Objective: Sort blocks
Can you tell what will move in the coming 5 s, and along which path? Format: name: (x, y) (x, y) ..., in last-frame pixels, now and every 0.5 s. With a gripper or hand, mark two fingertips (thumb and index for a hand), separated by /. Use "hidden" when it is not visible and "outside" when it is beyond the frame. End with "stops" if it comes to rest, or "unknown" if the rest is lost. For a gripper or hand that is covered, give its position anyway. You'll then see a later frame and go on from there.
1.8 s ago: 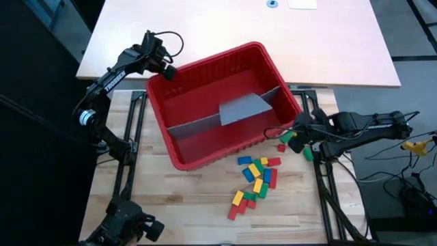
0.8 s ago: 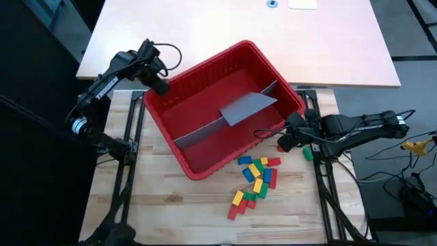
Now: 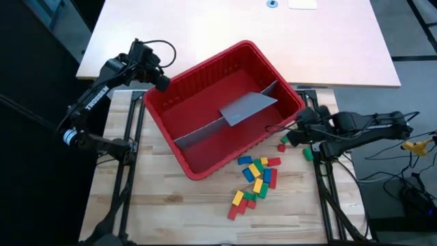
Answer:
red plastic bin: (223, 107) (223, 107) (224, 109) (226, 112) (228, 115) stops
long gray divider: (226, 120) (226, 120) (227, 121) (230, 124) (232, 127) stops
blue block: (244, 160) (244, 160) (245, 160) (250, 161) (254, 162) stops
green block: (258, 165) (258, 165) (258, 165) (261, 164) (265, 164) stops
small yellow cube: (264, 161) (264, 161) (264, 161) (269, 160) (276, 159) stops
red block: (274, 162) (274, 162) (274, 162) (279, 162) (286, 161) stops
left gripper: (154, 82)/(158, 80) (161, 80)/(165, 78) (162, 85)/(165, 83) (161, 87)/(164, 85) (161, 87)/(164, 84) (165, 83)/(168, 80) (171, 80)/(174, 76) stops
right gripper: (296, 122)/(296, 119) (304, 119)/(304, 115) (306, 117)/(305, 113) (305, 116)/(304, 112) (305, 116)/(304, 112) (301, 115)/(299, 110) (294, 115)/(292, 107) (288, 116)/(287, 106) (283, 117)/(283, 106) (275, 120)/(276, 108) (267, 127)/(269, 115)

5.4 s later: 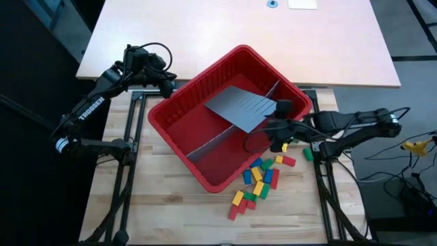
gray slotted divider: (243, 108) (243, 108) (242, 105) (241, 100) (244, 94) (245, 88) (248, 85) stops
left gripper: (174, 80)/(177, 76) (174, 80)/(177, 76) (174, 80)/(177, 76) (174, 80)/(177, 76) (176, 80)/(178, 76) (183, 80)/(185, 75) (196, 81)/(197, 74) (209, 83)/(208, 72) (218, 84)/(216, 71) (221, 84)/(219, 72) (224, 87)/(222, 75)
right gripper: (264, 128)/(265, 116) (259, 125)/(260, 113) (257, 121)/(257, 112) (258, 112)/(259, 109) (265, 100)/(266, 97) (269, 92)/(270, 89) (271, 88)/(271, 85) (272, 84)/(272, 82) (268, 83)/(268, 80) (259, 83)/(260, 80) (255, 80)/(256, 77)

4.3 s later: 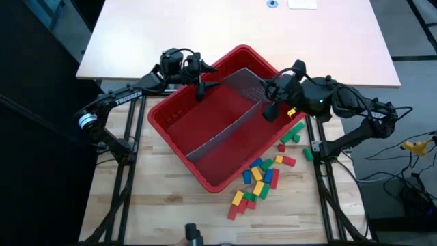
gray slotted divider: (248, 85) (248, 84) (247, 83) (244, 84) (243, 78) (246, 70) (247, 72) (244, 77) (241, 81) (239, 87) (237, 100)
left gripper: (220, 83)/(218, 70) (223, 86)/(221, 74) (226, 88)/(224, 77) (230, 89)/(226, 79) (230, 85)/(229, 83) (226, 74)/(225, 72) (219, 70)/(218, 68) (213, 68)/(212, 66) (211, 65)/(210, 63) (209, 65)/(208, 63) (208, 76)/(208, 73)
right gripper: (260, 84)/(261, 81) (257, 81)/(258, 78) (253, 78)/(255, 75) (252, 76)/(253, 73) (255, 74)/(256, 71) (271, 70)/(272, 67) (281, 79)/(281, 77) (280, 91)/(281, 88) (275, 102)/(276, 99) (271, 113)/(271, 111) (269, 126)/(270, 123)

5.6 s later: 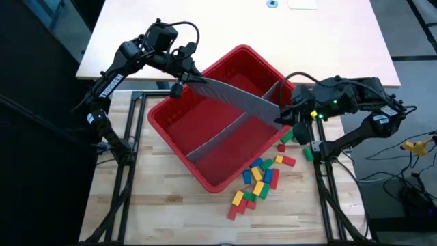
gray slotted divider: (238, 100) (237, 97) (231, 103) (232, 104) stops
left gripper: (207, 83)/(206, 81) (206, 85)/(205, 83) (203, 88)/(203, 86) (207, 90)/(206, 88) (210, 93)/(209, 90) (211, 93)/(210, 90) (213, 88)/(213, 86) (216, 85)/(216, 83) (216, 83)/(215, 81) (214, 80)/(213, 78) (213, 79)/(212, 77)
right gripper: (274, 122)/(274, 119) (276, 113)/(281, 102) (276, 105)/(281, 94) (270, 110)/(275, 99) (264, 114)/(269, 103) (265, 116)/(268, 109) (266, 118)/(267, 115) (264, 122)/(264, 119) (258, 123)/(259, 120) (253, 122)/(254, 119) (252, 121)/(252, 118)
human hand: outside outside outside outside outside outside outside (165, 245)/(158, 240) (163, 242)/(158, 236) (159, 236)/(155, 230) (158, 233)/(153, 227)

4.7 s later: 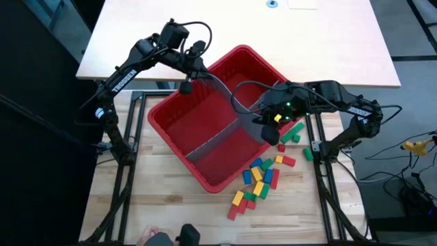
gray slotted divider: (232, 107) (232, 107) (232, 107) (232, 107) (232, 109) (234, 105) (236, 94) stops
right gripper: (252, 122)/(253, 119) (251, 121)/(252, 118) (252, 120)/(253, 118) (252, 120)/(253, 118) (252, 122)/(253, 119) (255, 125)/(256, 119) (258, 134)/(260, 116) (261, 117)/(263, 106) (260, 105)/(263, 97) (255, 105)/(259, 98) (257, 104)/(259, 100)

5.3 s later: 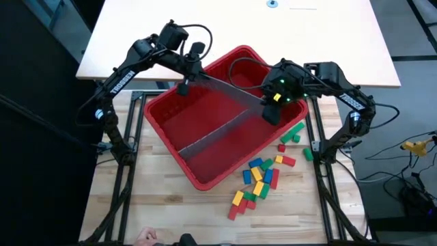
gray slotted divider: (233, 94) (233, 98) (234, 102) (234, 106) (234, 108) (232, 109) (233, 106) (233, 89) (230, 83) (227, 94) (227, 107)
left gripper: (210, 80)/(209, 78) (211, 77)/(210, 74) (211, 76)/(211, 74) (212, 76)/(212, 74) (213, 77)/(212, 75) (211, 80)/(211, 78) (212, 79)/(211, 77) (209, 77)/(208, 75) (206, 77)/(205, 75) (200, 83)/(199, 81) (198, 90)/(197, 87)
right gripper: (260, 104)/(262, 101) (258, 108)/(259, 105) (255, 111)/(255, 109) (252, 115)/(252, 113) (250, 116)/(251, 114) (249, 116)/(250, 114) (248, 113)/(249, 109) (244, 117)/(246, 112) (246, 103)/(248, 99) (255, 83)/(259, 75) (251, 83)/(255, 73)
human hand: (158, 239)/(152, 230) (162, 237)/(155, 229) (165, 237)/(158, 228) (168, 238)/(159, 229) (169, 239)/(161, 231) (163, 238)/(156, 231) (157, 230)/(151, 224) (153, 227)/(147, 220) (149, 231)/(144, 224) outside outside

